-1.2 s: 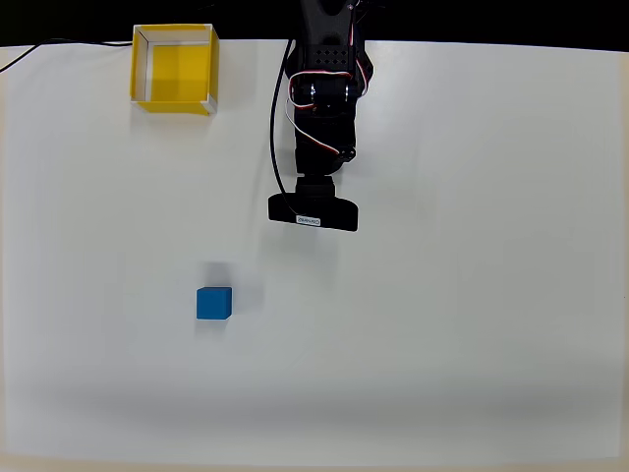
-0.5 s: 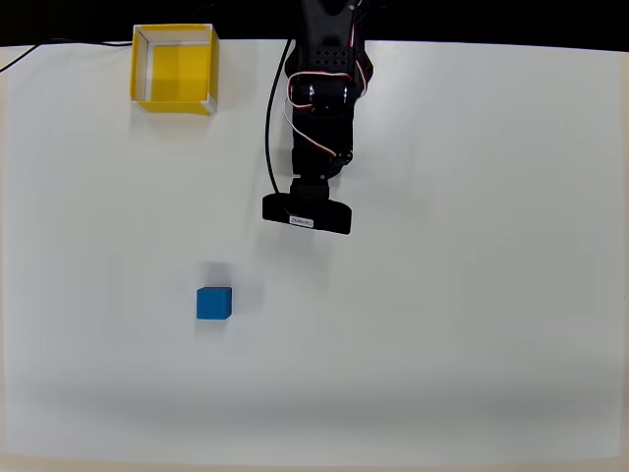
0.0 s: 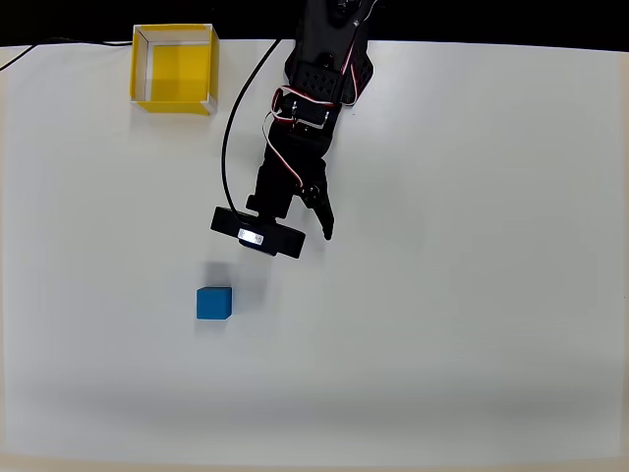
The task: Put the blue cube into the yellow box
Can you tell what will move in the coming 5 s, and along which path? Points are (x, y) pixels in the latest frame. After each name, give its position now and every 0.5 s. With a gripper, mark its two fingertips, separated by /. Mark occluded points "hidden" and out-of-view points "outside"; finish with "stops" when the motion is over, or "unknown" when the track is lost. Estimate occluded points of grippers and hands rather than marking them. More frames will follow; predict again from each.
blue cube: (214, 303) (214, 303) (214, 303) (214, 303) (214, 303) (215, 303) (215, 303) (213, 300) (178, 282) (106, 221) (83, 121)
gripper: (272, 231)/(317, 246) (206, 255)/(253, 286) (184, 270)/(233, 306) (181, 290)/(229, 325) (181, 306)/(230, 338) (189, 315)/(237, 344) (191, 319)/(219, 334) (194, 312)/(220, 325) (157, 293)/(182, 310) (86, 226)/(103, 251) (74, 114)/(80, 144)

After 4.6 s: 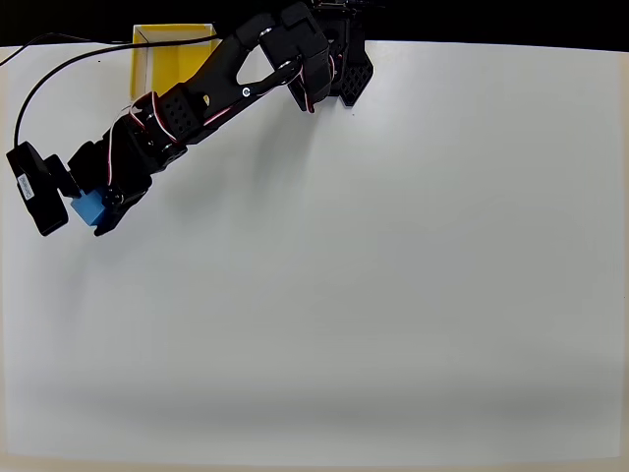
blue cube: (91, 206) (81, 99) (122, 64) (149, 56) (169, 58) (190, 68) stops
gripper: (74, 203)/(89, 229) (71, 91)/(74, 122) (113, 56)/(112, 86) (145, 48)/(140, 76) (164, 52)/(158, 79) (165, 52)/(159, 97) (175, 45)/(173, 96) (206, 47)/(211, 88) (230, 118)/(235, 124) (298, 184)/(298, 184) (311, 184)/(311, 184)

